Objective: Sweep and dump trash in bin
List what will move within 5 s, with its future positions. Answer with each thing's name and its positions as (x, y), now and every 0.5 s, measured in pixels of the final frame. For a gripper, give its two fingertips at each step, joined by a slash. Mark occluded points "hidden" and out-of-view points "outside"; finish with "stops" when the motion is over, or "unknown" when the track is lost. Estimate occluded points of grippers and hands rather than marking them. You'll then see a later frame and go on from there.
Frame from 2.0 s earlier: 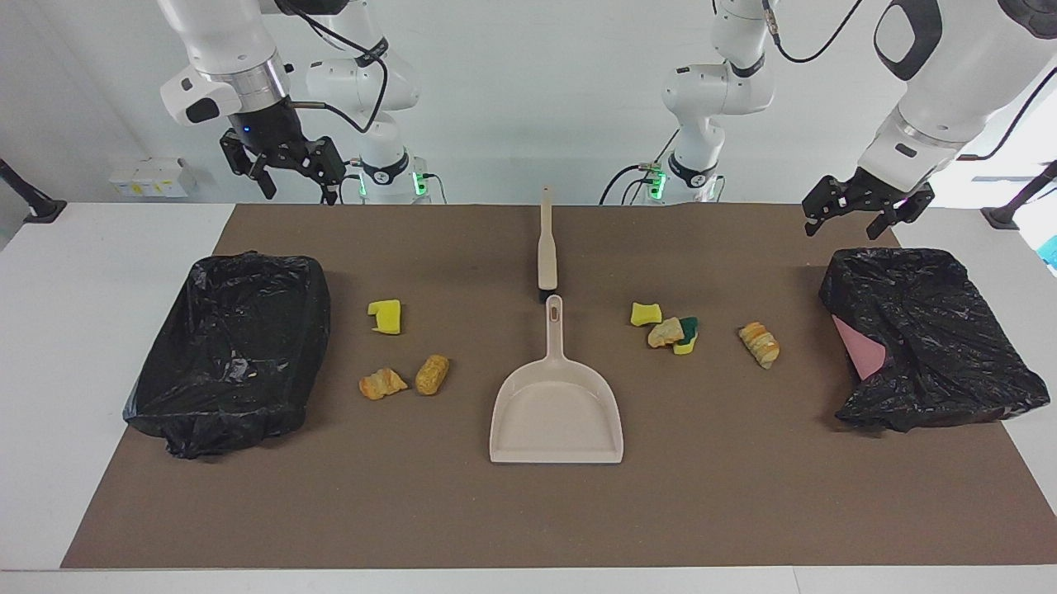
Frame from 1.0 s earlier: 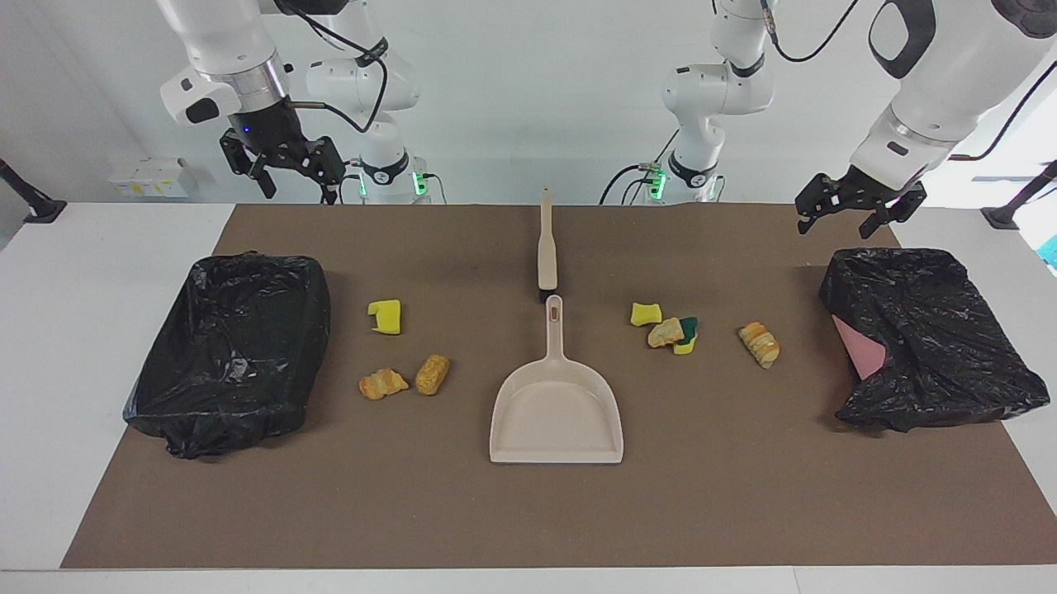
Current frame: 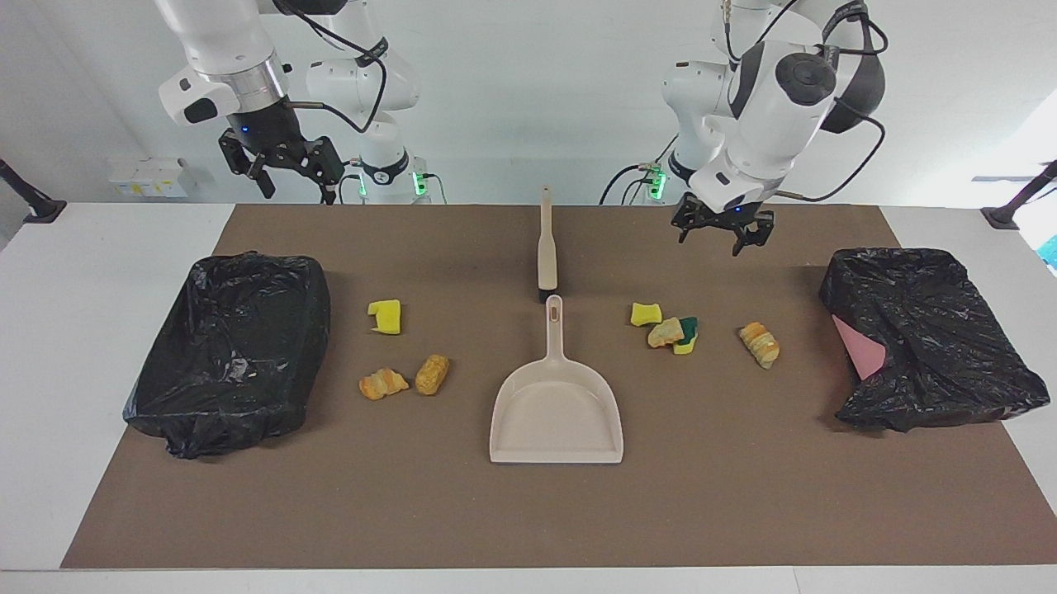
beige hand brush: (547, 251) (547, 251) (547, 251) (547, 251) (548, 250) (551, 249) (582, 253) (627, 263) (705, 271) (763, 281) (781, 290)
small yellow sponge piece: (646, 314) (646, 314) (646, 314) (646, 314) (646, 314) (646, 314) (646, 314) (650, 312) (676, 305) stops
robot's left gripper: (684, 241)/(734, 252) (604, 245)/(647, 254) (545, 233)/(584, 239) (521, 223)/(558, 228) (527, 228)/(557, 231) (543, 229)/(553, 230) (581, 236)/(592, 235) (628, 233)/(638, 232) (678, 245)/(689, 241) (743, 258)/(753, 254) (753, 270)/(763, 266)
robot's right gripper: (273, 195)/(329, 201) (276, 200)/(332, 207) (292, 225)/(347, 230) (355, 264)/(410, 263) (425, 304)/(477, 295) (500, 333)/(548, 326) (539, 346)/(585, 341) (540, 346)/(578, 345) (540, 331)/(554, 331) (529, 317)/(530, 317) (525, 310)/(535, 309)

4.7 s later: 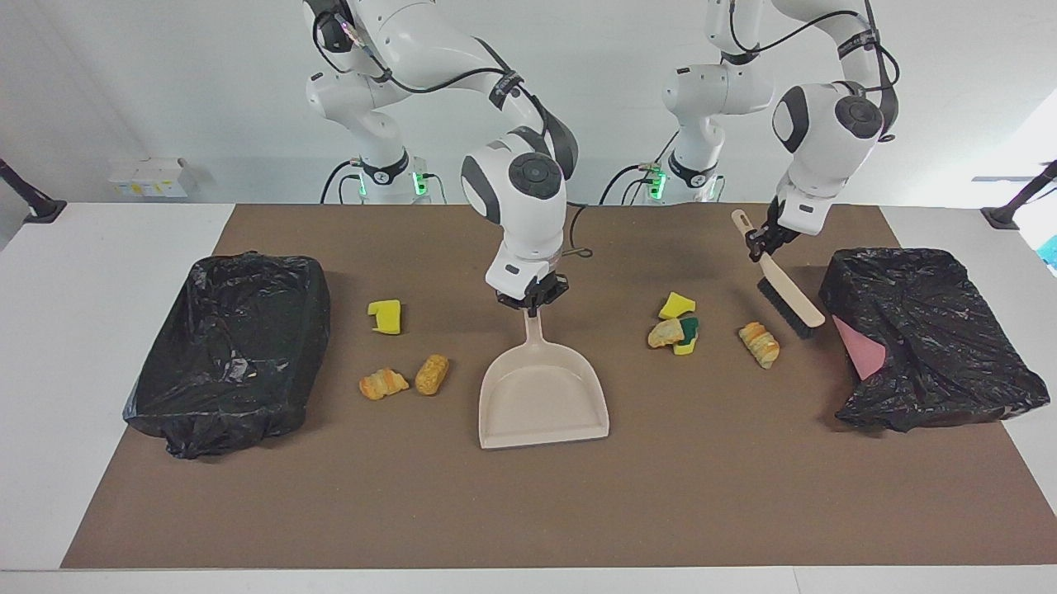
beige dustpan: (542, 389) (542, 389) (542, 389) (554, 388) (578, 369) (562, 360) (554, 348) (550, 341) (548, 336) stops
beige hand brush: (785, 284) (778, 295) (776, 295) (768, 297) (736, 300) (717, 303) (701, 300) (684, 299) (660, 302) (608, 307) (573, 307)
small yellow sponge piece: (676, 305) (676, 305) (676, 305) (676, 305) (676, 305) (672, 305) (669, 305) (656, 307) (631, 310) (573, 317) (522, 324)
green and yellow sponge: (685, 335) (685, 335) (685, 335) (685, 335) (685, 335) (678, 332) (668, 332) (654, 333) (629, 335) (577, 337) (541, 339)
pale pastry piece: (664, 333) (664, 333) (664, 333) (664, 333) (664, 333) (658, 332) (649, 332) (636, 334) (614, 341) (567, 349) (533, 352)
striped croissant: (760, 345) (760, 345) (760, 345) (758, 345) (720, 343) (699, 342) (689, 340) (675, 341) (651, 345) (597, 351) (562, 354)
robot's left gripper: (757, 264)/(767, 260) (752, 270)/(762, 267) (752, 270)/(762, 267) (744, 272)/(754, 270) (719, 273)/(730, 272) (700, 275)/(711, 275) (683, 273)/(694, 273) (669, 273)/(680, 270) (634, 279)/(644, 277) (569, 283)/(580, 283) (553, 280)/(563, 280)
robot's right gripper: (530, 312)/(531, 312) (518, 311)/(541, 307) (520, 316)/(544, 312) (527, 314)/(542, 312) (523, 306)/(536, 299) (487, 325)/(494, 312) (476, 335)/(480, 322) (474, 334)/(476, 321) stops

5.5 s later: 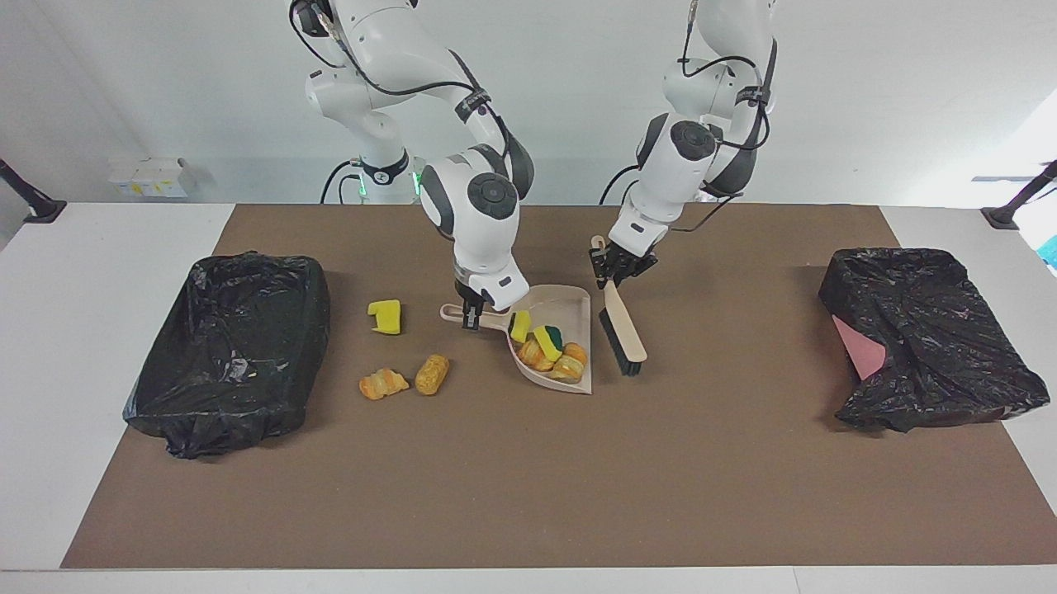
beige dustpan: (543, 335) (517, 343) (433, 321) (325, 305) (234, 296) (211, 305) (204, 307) (188, 298) (187, 301) (214, 308) (298, 324)
beige hand brush: (619, 318) (621, 294) (576, 262) (566, 256) stops
small yellow sponge piece: (520, 327) (491, 328) (405, 308) (295, 293) (202, 283) (189, 287) (230, 289) (257, 290) (258, 290) (249, 292) (249, 292)
green and yellow sponge: (548, 342) (519, 348) (437, 324) (329, 307) (235, 297) (219, 305) (238, 312) (249, 319) (265, 319) (264, 318) hidden
pale pastry piece: (533, 353) (501, 358) (416, 339) (306, 323) (211, 313) (190, 320) (205, 326) (228, 332) (247, 330) stops
striped croissant: (568, 363) (537, 374) (457, 349) (349, 330) (256, 319) (232, 331) (242, 344) (257, 351) (266, 355) stops
robot's left gripper: (600, 288)/(611, 288) (600, 267)/(611, 265) (561, 235)/(571, 234) (550, 230)/(560, 229) (545, 242)/(579, 238) (584, 269)/(625, 267) (653, 307)/(699, 308) (718, 302)/(768, 302) (753, 252)/(808, 253) (784, 241)/(837, 241) (800, 234)/(854, 235)
robot's right gripper: (469, 329)/(471, 315) (437, 324)/(441, 311) (346, 307)/(351, 293) (210, 292)/(216, 278) (126, 280)/(134, 268) (101, 273)/(111, 259) (107, 264)/(118, 250) (92, 250)/(101, 235) (99, 245)/(106, 229) (129, 243)/(138, 228) (215, 246)/(231, 236)

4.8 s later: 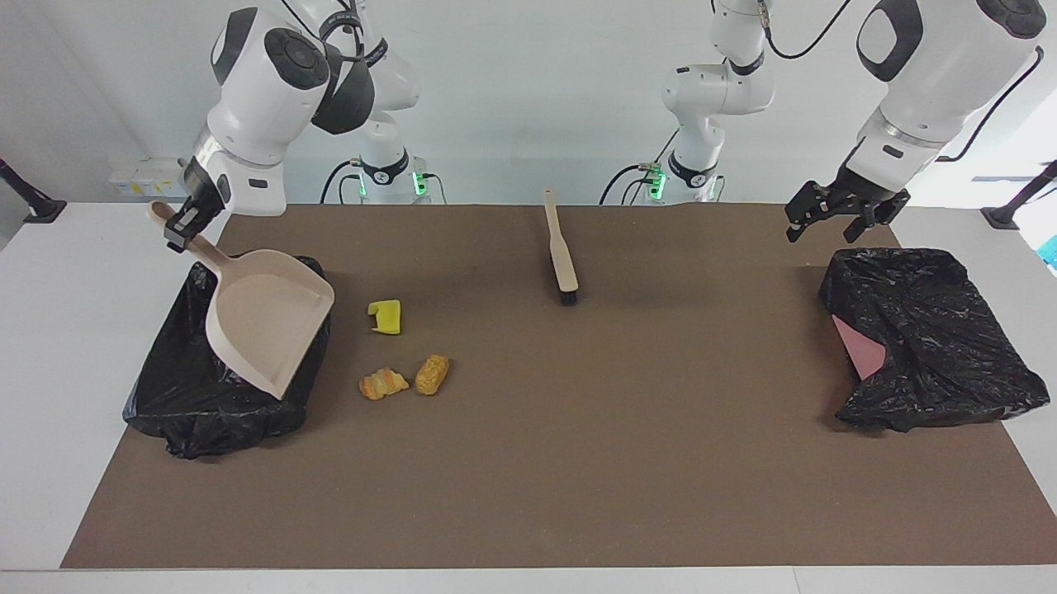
beige dustpan: (264, 317) (343, 330) (412, 338) (500, 372) (566, 395) (586, 406) stops
robot's left gripper: (794, 238)/(848, 238) (805, 229)/(860, 229) (806, 225)/(862, 225) (800, 225)/(856, 226) (801, 225)/(857, 226) (800, 224)/(856, 226) (796, 224)/(853, 226) (781, 226)/(839, 230) (732, 239)/(789, 244) (686, 271)/(739, 269) (615, 303)/(666, 299)
robot's right gripper: (176, 247)/(188, 235) (287, 245)/(307, 240) (378, 243)/(397, 241) (478, 282)/(496, 280) (550, 311)/(567, 309) (566, 324)/(583, 323) (564, 326)/(580, 326) (553, 325)/(583, 323) (549, 301)/(587, 299) (535, 232)/(570, 230) (534, 210)/(565, 207)

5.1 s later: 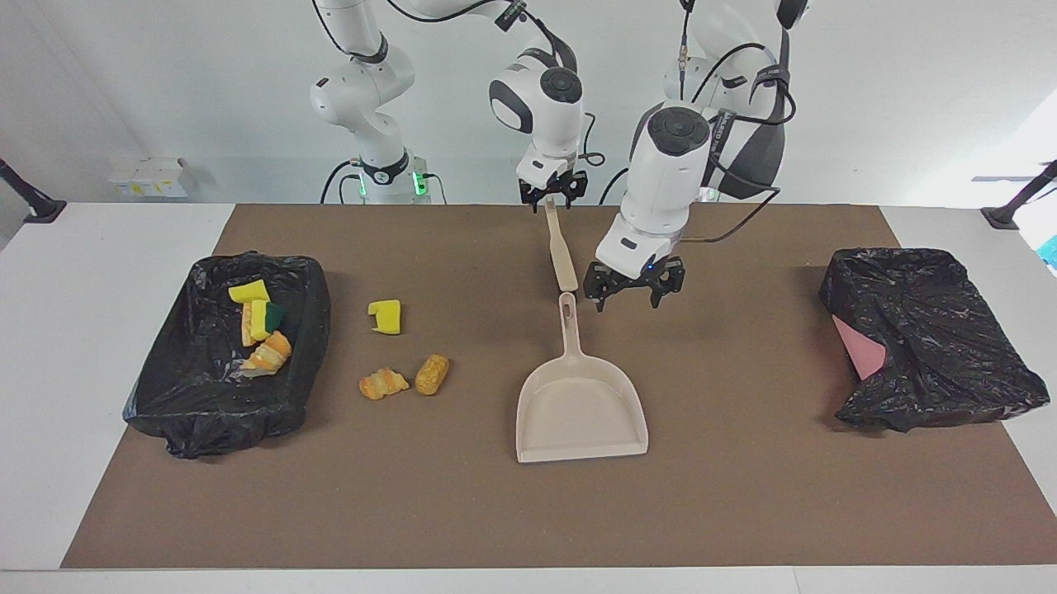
beige dustpan: (580, 403) (580, 403) (580, 403) (580, 403) (580, 404) (574, 396) (567, 385) (562, 365) (553, 340) (542, 334) (538, 339)
beige hand brush: (561, 254) (561, 254) (561, 254) (553, 250) (513, 245) (452, 250) (388, 257) (374, 274) (378, 293) (390, 305) (431, 306)
notched yellow sponge: (385, 315) (385, 315) (385, 315) (385, 315) (385, 315) (385, 315) (385, 315) (389, 319) (394, 328) (410, 333) (460, 332)
robot's left gripper: (603, 308)/(654, 305) (571, 323)/(620, 321) (551, 332)/(596, 329) (540, 339)/(584, 335) (557, 341)/(572, 339) (575, 330)/(591, 330) (597, 320)/(612, 327) (617, 320)/(627, 331) (614, 304)/(619, 318) (602, 306)/(606, 319) (597, 307)/(602, 319)
robot's right gripper: (536, 210)/(567, 207) (539, 215)/(563, 211) (546, 215)/(557, 214) (546, 213)/(557, 213) (515, 207)/(526, 208) (457, 200)/(468, 204) (404, 209)/(414, 214) (400, 233)/(410, 238) (404, 251)/(414, 256) (408, 260)/(418, 263) (440, 257)/(451, 258)

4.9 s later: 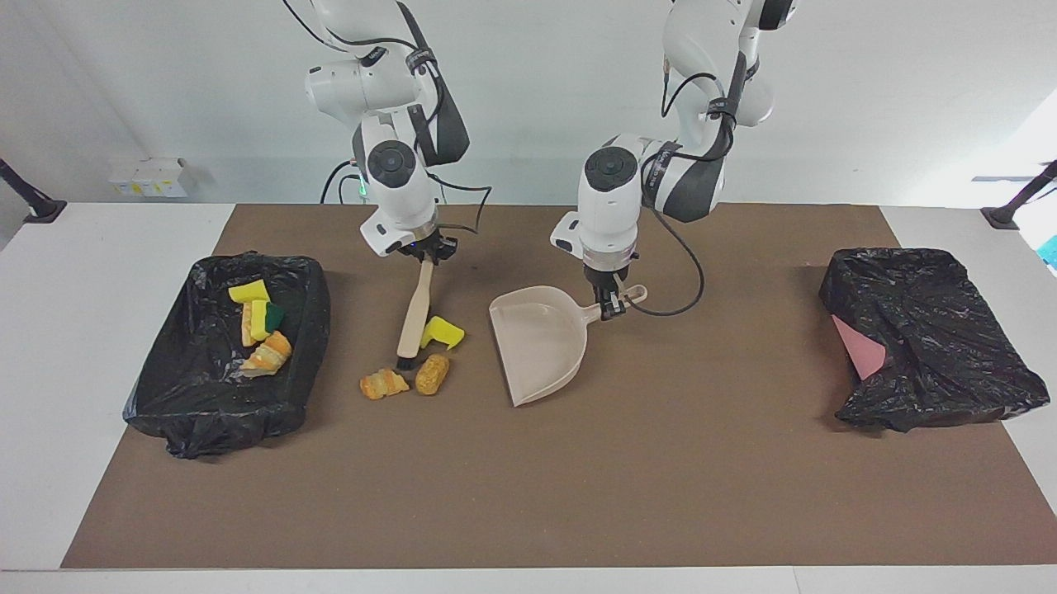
beige dustpan: (540, 338) (534, 340) (529, 343) (527, 343) (524, 343) (524, 343) (524, 342) (524, 341) (537, 346) (575, 355) (622, 332)
beige hand brush: (418, 309) (471, 299) (466, 303) (396, 335) (350, 357) (369, 358) (433, 344) (469, 330) (479, 309) (486, 295) (506, 264)
notched yellow sponge: (441, 333) (515, 328) (515, 332) (514, 333) (510, 333) (511, 332) (514, 328) (513, 327) (525, 333) (564, 341) (611, 316)
golden croissant piece: (383, 384) (383, 384) (383, 384) (384, 384) (386, 384) (401, 382) (463, 372) (500, 366) (518, 371) (555, 380) (602, 357)
oval bread roll: (431, 375) (438, 375) (438, 375) (438, 375) (438, 375) (447, 373) (494, 367) (525, 366) (547, 374) (587, 385) (638, 365)
robot's left gripper: (600, 307)/(605, 319) (589, 311)/(594, 323) (587, 313)/(592, 325) (585, 312)/(591, 323) (577, 305)/(584, 315) (578, 304)/(585, 315) (578, 304)/(584, 314) (578, 306)/(584, 317) (583, 311)/(589, 322) (635, 324)/(642, 336) (693, 301)/(701, 314)
robot's right gripper: (425, 260)/(437, 262) (467, 249)/(479, 249) (464, 253)/(476, 252) (385, 283)/(398, 283) (345, 302)/(358, 303) (360, 306)/(373, 306) (422, 295)/(434, 293) (457, 281)/(469, 279) (463, 257)/(475, 255) (471, 247)/(484, 245) (498, 216)/(509, 215)

